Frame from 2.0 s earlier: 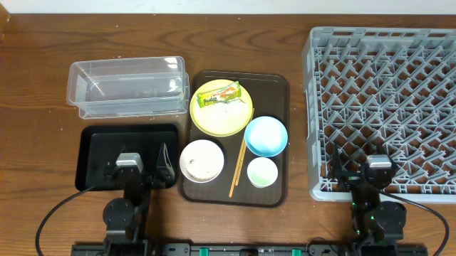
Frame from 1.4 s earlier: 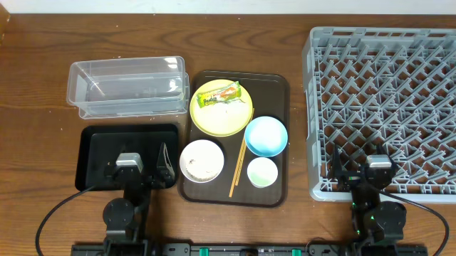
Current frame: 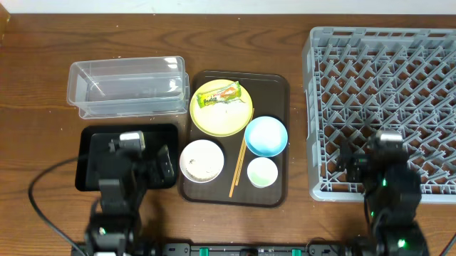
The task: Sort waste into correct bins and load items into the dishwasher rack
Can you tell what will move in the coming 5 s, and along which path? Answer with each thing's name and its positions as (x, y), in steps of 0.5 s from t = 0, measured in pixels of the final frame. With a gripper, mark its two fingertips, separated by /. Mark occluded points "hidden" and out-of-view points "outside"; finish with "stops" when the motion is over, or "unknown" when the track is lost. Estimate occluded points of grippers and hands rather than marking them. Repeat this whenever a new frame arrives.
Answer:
crumpled white napkin: (229, 110) (229, 110) (229, 110) (229, 110) (229, 110) (232, 107) (230, 97) (167, 71) hidden hidden (133, 93)
robot's left gripper: (130, 150)/(166, 147) (135, 151)/(172, 147) (138, 94)/(175, 94) (191, 77)/(220, 87) (210, 103)/(233, 114) (218, 112)/(224, 115) (213, 102)/(214, 103) (148, 78)/(152, 78) (155, 77)/(174, 80) (207, 79)/(226, 95) (210, 87)/(228, 103)
robot's right gripper: (342, 138)/(383, 140) (338, 128)/(379, 129) stops

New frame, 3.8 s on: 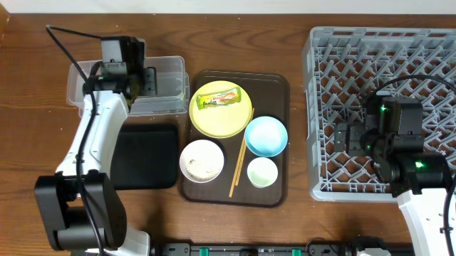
green snack wrapper: (219, 98) (220, 97) (221, 96) (211, 94) (184, 89) (157, 84) (147, 86) (156, 89) stops
robot's left gripper: (135, 78)/(154, 78) (197, 78)/(218, 92) (210, 82)/(228, 98) (214, 99)/(223, 107) (216, 104)/(216, 105) (166, 64)/(167, 64) (126, 74)/(134, 68) (130, 72)/(142, 61) (186, 113)/(203, 111) (212, 147)/(228, 148) (221, 160)/(232, 160)

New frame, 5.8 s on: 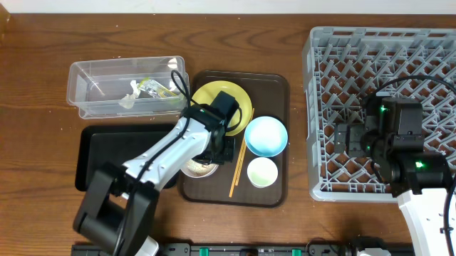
white bowl: (199, 157) (176, 144) (157, 133) (154, 131) (153, 126) (154, 125) (154, 127) (149, 131) (146, 125) stops
rice grains: (199, 161) (176, 149) (155, 142) (146, 153) (148, 158) stops
robot's left gripper: (222, 160)/(223, 160) (203, 140)/(204, 140) (167, 123)/(167, 123) (151, 121)/(151, 121) (147, 114)/(147, 114) (146, 113)/(146, 112) (146, 113)/(146, 112) (141, 121)/(141, 121) (137, 113)/(137, 112) stops

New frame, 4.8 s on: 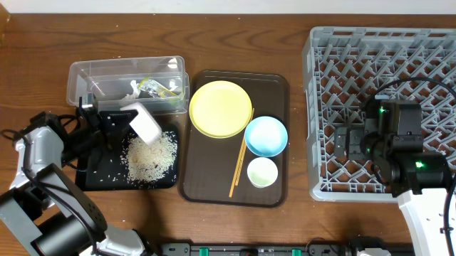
white bowl: (144, 123) (155, 127) (179, 137) (197, 146) (216, 155) stops
pale green cup: (262, 172) (262, 172) (262, 172) (262, 172) (262, 172) (253, 156) (245, 140) (236, 124) (244, 115) (252, 106) (261, 100)
robot's left gripper: (136, 113)/(136, 112) (143, 113)/(143, 113) (210, 139)/(210, 139) (234, 160)/(235, 160) (227, 149)/(243, 155) (244, 152)/(260, 161) (252, 169)/(253, 169) (224, 122)/(225, 122) (237, 95)/(237, 95) (247, 105)/(248, 104) (248, 106)/(249, 106)
robot's right gripper: (335, 134)/(376, 134) (336, 133)/(376, 134) (336, 133)/(376, 134) (336, 133)/(376, 134) (336, 133)/(376, 134) (336, 133)/(376, 134) (336, 134)/(376, 134) (338, 113)/(379, 116) (275, 136)/(291, 115) (261, 122)/(270, 89) (262, 118)/(268, 93)

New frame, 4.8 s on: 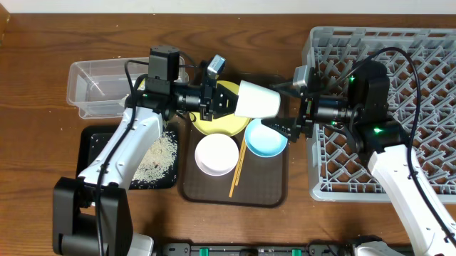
pale green cup: (257, 100) (268, 99) (278, 99) (309, 108) (369, 131) (403, 151) (399, 155) stops
robot's left gripper: (248, 105)/(248, 105) (248, 107)/(249, 106) (242, 110)/(249, 103) (197, 115)/(213, 110) (181, 114)/(200, 110) (180, 114)/(199, 110) (180, 114)/(199, 110) (180, 115)/(199, 111) (171, 125)/(192, 120) (168, 125)/(189, 120) (168, 126)/(189, 121)
robot's right gripper: (262, 121)/(269, 90) (263, 116)/(267, 96) (267, 113)/(275, 98) (314, 101)/(332, 97) (389, 128)/(412, 134) (401, 147)/(422, 157) (385, 147)/(418, 163) (380, 132)/(415, 151) (317, 93)/(351, 92) (262, 107)/(289, 95) (269, 126)/(284, 120)

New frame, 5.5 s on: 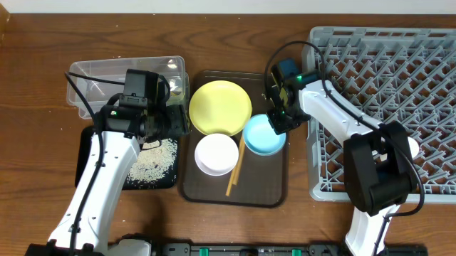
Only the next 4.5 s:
light blue bowl: (264, 135) (292, 99) (324, 57) hidden (363, 41) (350, 46) (338, 60) hidden (328, 72) (328, 72)
robot's left gripper: (168, 126)/(189, 121) (168, 126)/(189, 121) (168, 126)/(189, 121) (168, 126)/(189, 121) (168, 126)/(189, 121) (168, 126)/(189, 121) (168, 126)/(189, 121) (167, 127)/(189, 121) (129, 142)/(154, 129) (117, 147)/(142, 131)
robot's right gripper: (280, 128)/(280, 128) (297, 110)/(297, 110) (364, 48)/(364, 48) (388, 33)/(388, 33) (374, 46)/(374, 46) (364, 49)/(364, 49) (345, 73)/(351, 73) (326, 70)/(353, 70) (259, 102)/(283, 97) (227, 145)/(242, 139)

